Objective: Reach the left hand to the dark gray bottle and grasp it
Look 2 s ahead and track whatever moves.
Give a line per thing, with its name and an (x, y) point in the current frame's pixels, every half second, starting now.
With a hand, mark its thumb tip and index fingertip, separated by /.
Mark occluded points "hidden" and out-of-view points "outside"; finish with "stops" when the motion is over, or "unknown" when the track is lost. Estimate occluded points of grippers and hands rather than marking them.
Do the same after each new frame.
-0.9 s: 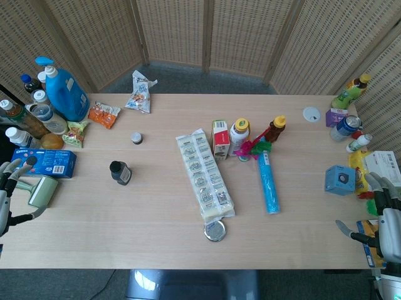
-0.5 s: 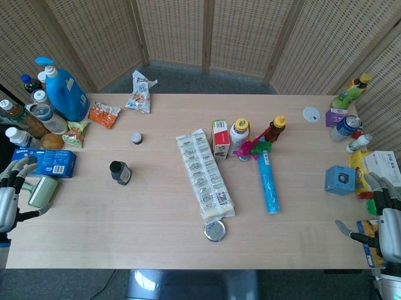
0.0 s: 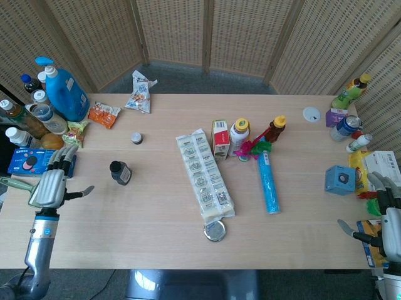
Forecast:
left hand: (94, 186)/(65, 148) (117, 182)/(91, 147) (124, 182)/(101, 149) (130, 179)/(113, 152) (131, 174)/(122, 157)

